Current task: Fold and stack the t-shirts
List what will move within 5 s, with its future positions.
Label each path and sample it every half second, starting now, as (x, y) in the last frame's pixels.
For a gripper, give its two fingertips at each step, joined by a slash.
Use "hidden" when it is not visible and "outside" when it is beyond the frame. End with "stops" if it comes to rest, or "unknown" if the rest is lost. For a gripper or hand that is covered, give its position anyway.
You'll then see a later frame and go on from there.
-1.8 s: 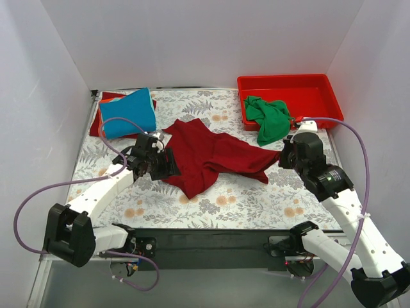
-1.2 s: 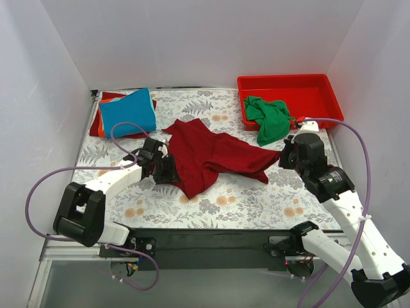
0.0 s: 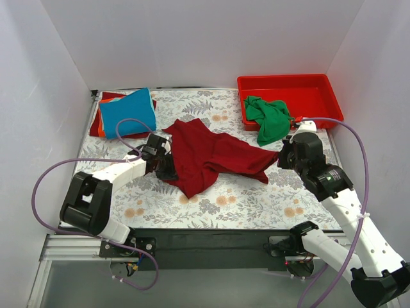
dark red t-shirt: (210, 156) (209, 150) (207, 111) (191, 97) (192, 147) (193, 111) (195, 112) (200, 142) (196, 173) (191, 189) (191, 189)
robot's left gripper: (180, 179)/(180, 179) (169, 131)/(169, 131) (126, 33)/(126, 33) (12, 21)/(12, 21) (114, 25)/(114, 25) (121, 33)/(121, 33) (30, 23)/(30, 23) (2, 29)/(2, 29) (126, 80)/(126, 77) (135, 98)/(139, 86) (148, 171)/(152, 158)
robot's right gripper: (280, 152)/(280, 152) (280, 138)/(280, 138) (304, 61)/(304, 61) (370, 43)/(370, 43) (293, 56)/(293, 56) (284, 60)/(284, 60) (351, 44)/(351, 44) (379, 31)/(379, 31) (269, 83)/(269, 83) (246, 92)/(265, 88) (223, 169)/(238, 165)

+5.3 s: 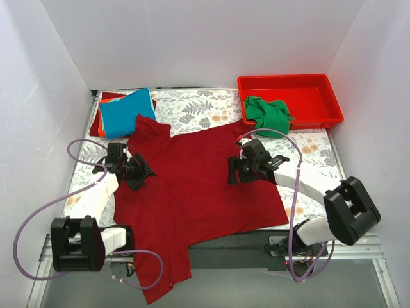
dark red t-shirt: (191, 189) (193, 184) (194, 179) (192, 171) (191, 170) (191, 170) (191, 170) (190, 169) (190, 169) (190, 169) (191, 164)
robot's left gripper: (152, 185)/(155, 172) (158, 186)/(161, 174) (160, 162)/(163, 151) (151, 150)/(157, 140) (146, 147)/(151, 135) (141, 164)/(145, 152) (137, 169)/(140, 158) (124, 164)/(127, 152) (125, 152)/(128, 140) (134, 173)/(138, 162) (135, 169)/(138, 158)
robot's right gripper: (228, 180)/(243, 178) (230, 179)/(246, 177) (231, 164)/(247, 162) (232, 160)/(248, 158) (230, 155)/(246, 152) (236, 161)/(251, 158) (240, 158)/(255, 156) (243, 155)/(258, 153) (241, 141)/(257, 139) (238, 163)/(253, 162) (241, 159)/(255, 159)

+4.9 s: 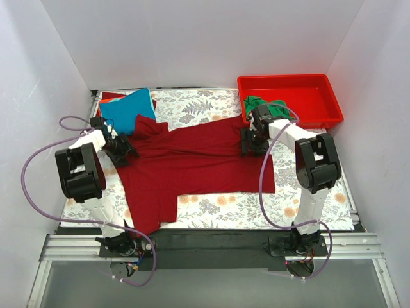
dark red t-shirt: (191, 165) (192, 158) (192, 158) (192, 158) (192, 158) (192, 156) stops
robot's left gripper: (135, 164)/(139, 153) (141, 149)/(146, 139) (137, 135)/(141, 124) (144, 158)/(148, 146) (148, 166)/(152, 155) (149, 160)/(152, 149) (148, 153)/(152, 143) (134, 166)/(137, 154) (133, 194)/(132, 185) (131, 196)/(130, 189) (133, 199)/(132, 193)
robot's right gripper: (242, 155)/(257, 155) (245, 148)/(259, 148) (244, 144)/(258, 144) (248, 162)/(262, 163) (249, 163)/(263, 163) (249, 159)/(263, 159) (246, 152)/(260, 151) (245, 142)/(259, 142) (247, 154)/(261, 154) (247, 156)/(261, 156) (248, 159)/(262, 160)

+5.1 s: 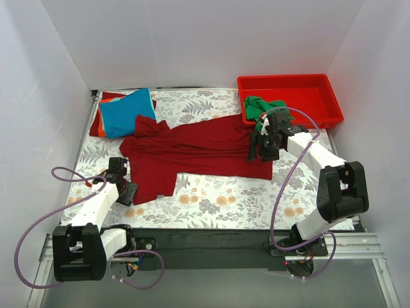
dark red t-shirt: (193, 153) (193, 153) (193, 153) (193, 153) (193, 153) (193, 153) (193, 157) (193, 162) (194, 165) (194, 164) (194, 160)
robot's left gripper: (133, 199)/(132, 193) (134, 198)/(134, 195) (136, 194)/(136, 194) (135, 191)/(135, 191) (132, 182)/(132, 182) (131, 181)/(131, 181) (127, 175)/(127, 175) (122, 181)/(122, 181) (116, 184)/(116, 184) (124, 175)/(124, 175) (131, 160)/(131, 160)
robot's right gripper: (248, 159)/(262, 160) (248, 159)/(262, 160) (250, 162)/(265, 163) (262, 173)/(275, 174) (266, 176)/(276, 177) (268, 175)/(273, 176) (270, 181)/(270, 181) (271, 189)/(271, 189) (273, 200)/(273, 200) (274, 203)/(274, 203) (272, 186)/(272, 186)

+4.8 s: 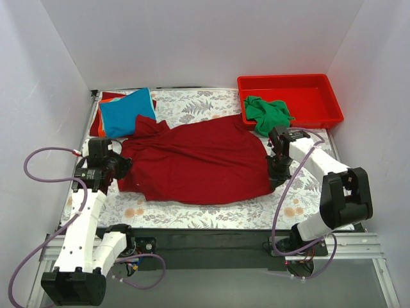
dark red t-shirt: (194, 162) (194, 158) (193, 154) stops
robot's left gripper: (131, 161)/(131, 161) (131, 151)/(131, 151) (124, 145)/(124, 145) (126, 142)/(126, 142) (128, 141)/(128, 141) (130, 147)/(130, 133) (131, 177)/(130, 164) (130, 184)/(129, 173) (130, 188)/(129, 181) (129, 181)/(128, 178) (129, 178)/(129, 178)
robot's right gripper: (272, 188)/(272, 188) (272, 176)/(272, 176) (270, 168)/(270, 168) (268, 163)/(268, 163) (267, 160)/(267, 160) (259, 153)/(271, 154) (266, 172)/(276, 173) (266, 174)/(275, 175) (265, 177)/(272, 178) (266, 178)/(275, 179) (270, 180)/(270, 180)

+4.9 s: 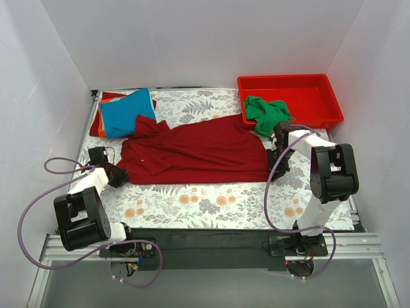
dark red t-shirt: (193, 153) (193, 157) (192, 160) stops
robot's left gripper: (128, 178)/(128, 178) (125, 181)/(125, 181) (119, 192)/(119, 192) (118, 199)/(113, 185) (118, 182)/(116, 171) (136, 178)/(137, 165) (138, 178)/(139, 166) (138, 178)/(140, 166) (141, 180)/(143, 167) (145, 185)/(147, 174) (147, 188)/(149, 182)
robot's right gripper: (269, 180)/(272, 180) (271, 186)/(271, 186) (272, 192)/(272, 192) (271, 193)/(278, 195) (266, 186)/(274, 187) (266, 187)/(272, 188) (267, 188)/(270, 189) (266, 188)/(266, 188) (263, 178)/(263, 178) (262, 175)/(268, 176) (262, 170)/(272, 172)

